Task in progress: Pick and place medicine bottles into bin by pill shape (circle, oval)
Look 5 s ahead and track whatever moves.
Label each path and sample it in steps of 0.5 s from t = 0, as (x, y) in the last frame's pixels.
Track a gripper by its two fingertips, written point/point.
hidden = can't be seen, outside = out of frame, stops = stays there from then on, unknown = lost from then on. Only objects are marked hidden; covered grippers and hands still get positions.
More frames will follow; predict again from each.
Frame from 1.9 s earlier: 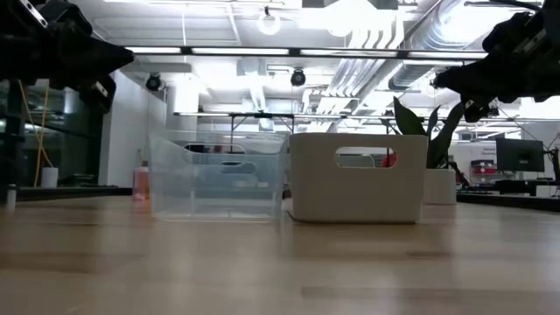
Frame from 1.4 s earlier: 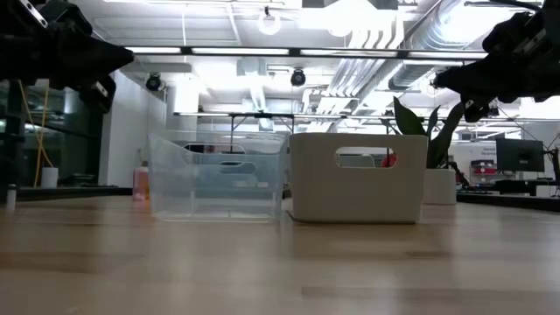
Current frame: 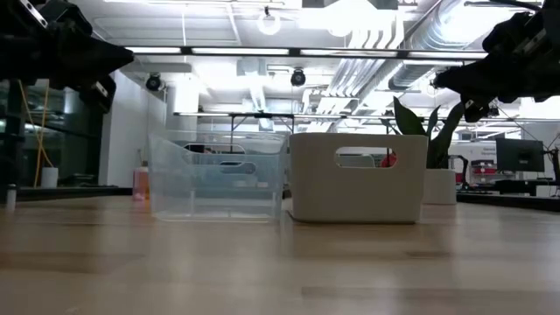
robot's left gripper: (130, 56)/(130, 56) (138, 28)/(138, 28) (163, 8)/(163, 8) outside outside (144, 102)/(162, 95) (137, 148)/(160, 144) (126, 168)/(150, 169) (128, 177)/(153, 177) (134, 177)/(157, 176) (138, 176)/(150, 176)

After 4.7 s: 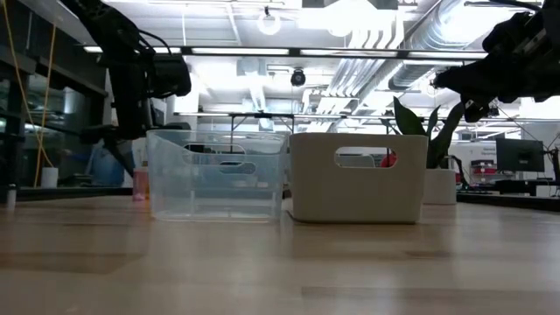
pink medicine bottle: (140, 184) (142, 183) (175, 125) (220, 59) (248, 166) (257, 173) (257, 181) (254, 187) stops
robot's left gripper: (135, 176)/(153, 176) (140, 176)/(150, 175) (178, 130)/(187, 124) (224, 57)/(226, 44) (253, 155)/(255, 151) (265, 158)/(266, 157) (259, 172)/(259, 171) (259, 172)/(259, 171) (260, 154)/(259, 149) (255, 49)/(261, 24) (199, 9)/outside
robot's right gripper: (437, 82)/(437, 82) (437, 82)/(437, 82) (437, 82)/(437, 82) (437, 82)/(437, 82) (437, 82)/(437, 82) (437, 82)/(437, 82) (437, 82)/(437, 82) (437, 82)/(437, 82) (437, 82)/(437, 82) (437, 82)/(437, 82) (437, 49)/(437, 49)

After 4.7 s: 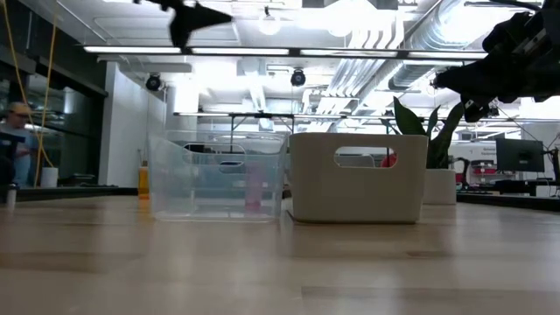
salmon-pink medicine bottle: hidden hidden hidden hidden hidden hidden hidden hidden (272, 86) (262, 157) (262, 181)
robot's left gripper: (231, 16)/outside (189, 8)/outside (181, 23)/(181, 22) (177, 41)/(177, 41) stops
robot's right gripper: (437, 82)/(437, 82) (437, 36)/(437, 36) (406, 42)/(406, 42) (388, 112)/(397, 119) (381, 150)/(405, 153) (384, 182)/(409, 180) (390, 182)/(403, 182) (376, 135)/(385, 138) (280, 59)/(284, 69) (257, 146)/(261, 149) (256, 172)/(262, 173)

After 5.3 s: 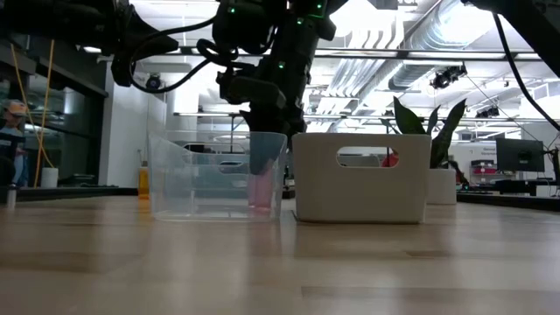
robot's right gripper: (255, 172)/(261, 173) (252, 152)/(260, 155) (281, 90)/(284, 98) (331, 45)/(335, 67) (345, 46)/(347, 67) (344, 41)/(345, 63) (351, 40)/(353, 63) (530, 60)/(544, 83) outside outside outside

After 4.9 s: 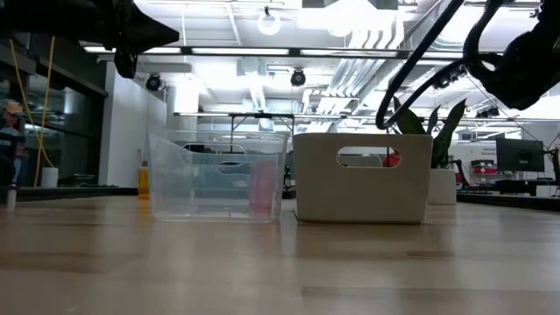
pink medicine bottle: hidden (530, 94) (346, 81) (260, 79) (239, 85) (226, 81) (226, 82) (231, 109) (238, 142) (244, 170) (239, 181)
robot's left gripper: (178, 35)/(178, 35) (178, 35)/(178, 35) (178, 35)/(178, 35) (179, 42)/(179, 42) (203, 56)/(203, 56) (219, 73)/(219, 73) (217, 76)/(217, 76) (217, 76)/(217, 76) (178, 66)/(178, 66) (166, 46)/(166, 46) (166, 48)/(166, 48)
robot's right gripper: outside (534, 75)/(534, 85) (309, 42)/(310, 48) (260, 83)/(260, 89) (253, 81)/(255, 85) (236, 72)/(238, 77) (232, 69)/(234, 74) (224, 64)/(227, 70) (232, 95)/(234, 99) (245, 163)/(248, 163) (235, 159)/(238, 160)

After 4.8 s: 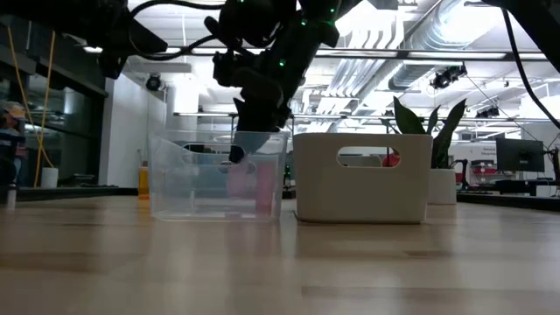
robot's left gripper: (166, 47)/(166, 47) (166, 48)/(166, 48) (166, 48)/(166, 48) (166, 47)/(166, 47) (171, 27)/(171, 27) stops
robot's right gripper: (234, 159)/(238, 160) (234, 159)/(239, 161) (228, 109)/(233, 114) (314, 65)/(317, 78) (339, 6)/(340, 24) (350, 69)/(359, 78) (364, 128)/(394, 134) (364, 169)/(397, 171) (365, 172)/(397, 175) (369, 174)/(392, 176) (370, 162)/(389, 164)

